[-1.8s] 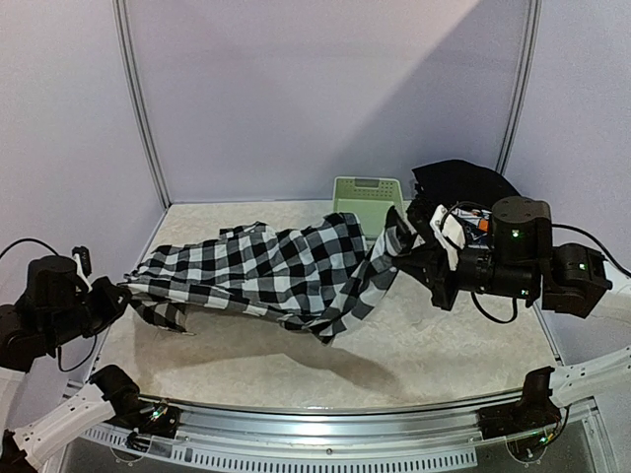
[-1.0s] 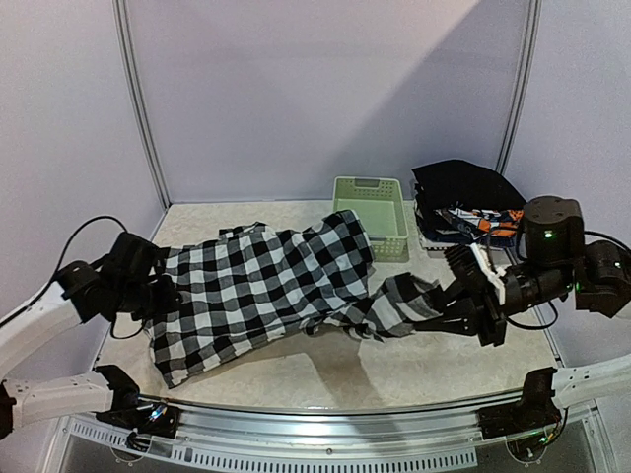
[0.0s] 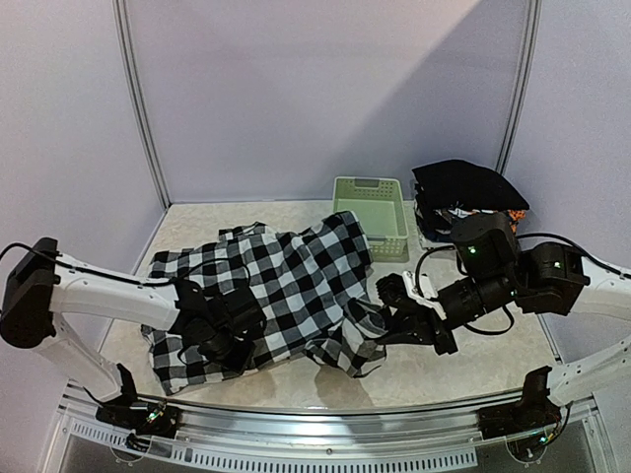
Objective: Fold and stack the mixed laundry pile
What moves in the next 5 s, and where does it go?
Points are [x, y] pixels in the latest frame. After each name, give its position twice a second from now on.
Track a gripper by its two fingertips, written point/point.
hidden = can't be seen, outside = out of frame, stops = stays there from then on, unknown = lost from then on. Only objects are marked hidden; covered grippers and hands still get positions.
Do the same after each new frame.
black and white checkered shirt: [264, 300] [264, 299] [266, 291] [266, 282] [267, 278] [274, 269] [270, 274] [269, 275] [269, 274] [270, 271] [266, 270]
robot's left gripper: [234, 359]/[249, 366] [203, 294]/[223, 295] [222, 273]/[238, 272] [224, 254]/[242, 255] [166, 284]/[199, 282] [150, 328]/[170, 319] [152, 336]/[166, 327] [161, 327]/[168, 322] [163, 314]/[163, 314] [156, 306]/[156, 306] [165, 282]/[165, 282]
robot's right gripper: [376, 342]/[376, 339] [370, 341]/[369, 337] [358, 343]/[357, 339] [347, 343]/[347, 340] [345, 340]/[345, 338] [383, 306]/[383, 304] [374, 314]/[374, 312] [372, 315]/[372, 313] [374, 315]/[374, 313] [372, 297]/[372, 296] [346, 239]/[346, 237]

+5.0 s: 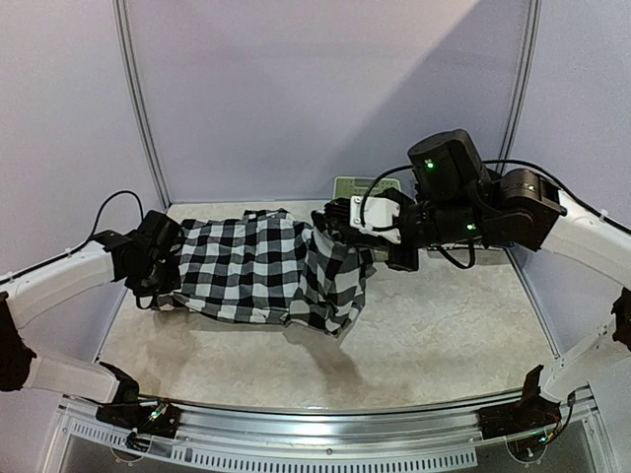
black and white checkered shirt: [266, 270] [267, 262] [268, 254] [265, 256] [263, 256] stops
robot's left gripper: [165, 285]/[165, 285] [156, 277]/[156, 277] [155, 275]/[155, 275] [160, 271]/[162, 271] [136, 261]/[169, 255] [157, 286]/[175, 279] [186, 286]/[201, 280] [183, 291]/[198, 284] [201, 295]/[217, 288] [221, 303]/[235, 298] [228, 297]/[232, 295]
robot's right gripper: [348, 242]/[348, 241] [331, 181]/[331, 180] [316, 149]/[316, 148] [311, 167]/[311, 167] [312, 161]/[312, 160] [302, 203]/[301, 202] [255, 219]/[255, 218] [244, 263]/[246, 251] [282, 239]/[301, 227] [346, 276]/[368, 274] [341, 292]/[360, 288]

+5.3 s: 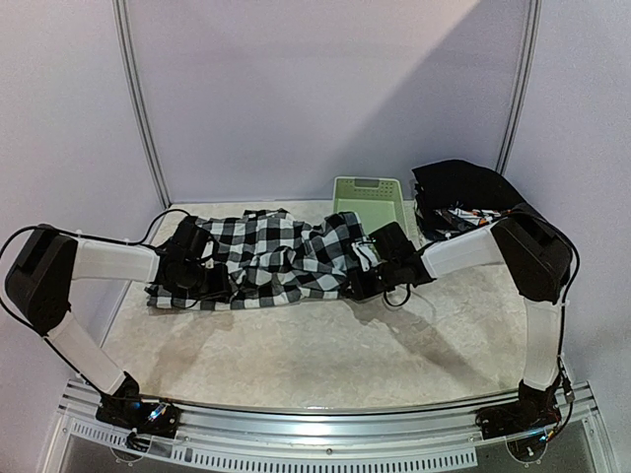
black and white checkered shirt: [260, 260] [261, 261] [282, 282] [285, 282] stops
green plastic basket: [371, 218] [371, 218] [376, 224] [376, 224] [376, 224] [376, 224] [377, 222] [380, 216] stops
robot's left gripper: [230, 289]/[230, 289] [217, 282]/[218, 282] [215, 285]/[215, 285] [195, 292]/[196, 292] [162, 304]/[190, 301] [192, 305]/[213, 305] [204, 312]/[221, 312] [203, 311]/[219, 311] [202, 313]/[218, 313] [180, 307]/[217, 307] [148, 316]/[176, 306]
robot's right gripper: [341, 292]/[349, 289] [356, 288]/[357, 288] [386, 325]/[388, 325] [381, 320]/[386, 319] [368, 298]/[391, 295] [365, 232]/[391, 231] [340, 225]/[358, 220] [351, 230]/[352, 230] [353, 208]/[356, 208] [339, 198]/[366, 196] [359, 197]/[392, 199]

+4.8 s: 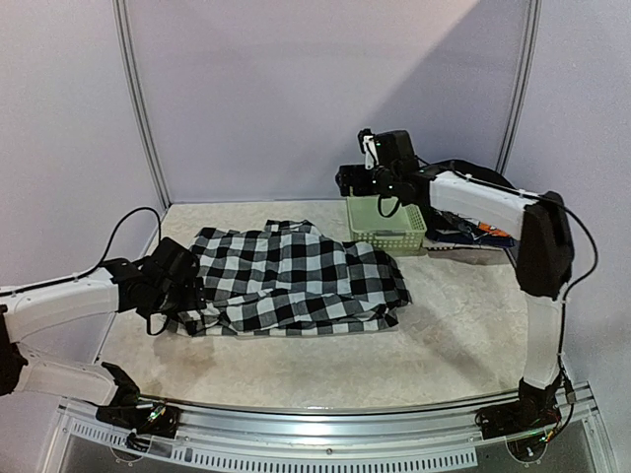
black and white checkered shirt: [288, 282] [288, 282] [288, 282] [288, 282] [295, 286] [306, 296] [309, 296] [312, 310] [313, 315] stops
robot's left gripper: [163, 299]/[200, 295] [141, 324]/[162, 310] [153, 335]/[168, 321] [162, 327]/[170, 319] [173, 318]/[173, 318] [171, 326]/[171, 326] [164, 296]/[164, 296] [162, 326]/[169, 319] [169, 325]/[182, 315] [196, 335]/[213, 332] [202, 352]/[221, 351]
robot's right gripper: [337, 180]/[370, 177] [383, 269]/[410, 274] [384, 313]/[398, 318] [386, 318]/[387, 318] [402, 319]/[402, 319] [425, 331]/[425, 331] [437, 336]/[438, 336] [437, 345]/[446, 350] [435, 336]/[452, 345] [424, 297]/[447, 303] [409, 296]/[434, 299]

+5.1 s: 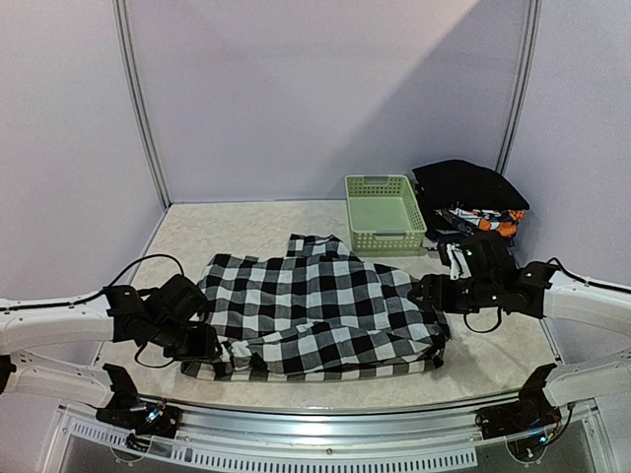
black and white checkered shirt: [313, 315] [313, 315] [312, 315] [312, 315] [312, 315] [313, 317] [321, 326] [327, 336] stops
robot's left gripper: [203, 353]/[222, 352] [214, 355]/[224, 354] [213, 341]/[213, 341] [192, 337]/[201, 337] [210, 302]/[235, 305] [251, 327]/[272, 331] [268, 350]/[289, 358] [245, 290]/[279, 302] [211, 271]/[238, 275] [269, 239]/[289, 239] [298, 244]/[316, 245]
robot's right gripper: [408, 296]/[434, 299] [409, 295]/[434, 298] [409, 294]/[434, 298] [402, 297]/[427, 300] [373, 304]/[389, 305] [379, 330]/[392, 330] [396, 344]/[412, 345] [395, 260]/[431, 263] [357, 238]/[386, 235] [361, 258]/[389, 253] [366, 263]/[396, 257]

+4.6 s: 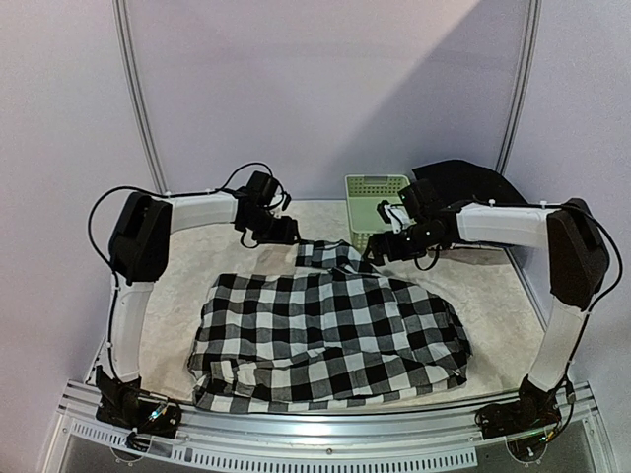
black and white checkered shirt: [327, 336] [327, 336] [327, 336] [328, 334] [329, 333] [329, 332] [329, 332] [330, 328] [332, 323] [333, 317] [333, 316]
robot's left gripper: [280, 240]/[299, 240] [300, 247]/[318, 248] [303, 251]/[309, 252] [321, 243]/[321, 244] [341, 191]/[341, 191] [351, 205]/[351, 205] [348, 209]/[352, 208] [262, 203]/[291, 201] [212, 251]/[232, 251] [215, 271]/[232, 271] [220, 276]/[234, 276]
robot's right gripper: [364, 258]/[393, 253] [366, 265]/[396, 259] [369, 265]/[400, 259] [370, 258]/[400, 250] [348, 245]/[376, 227] [341, 230]/[369, 213] [358, 218]/[358, 217] [361, 185]/[362, 185] [385, 160]/[385, 160] [395, 138]/[396, 137] [397, 124]/[397, 124]

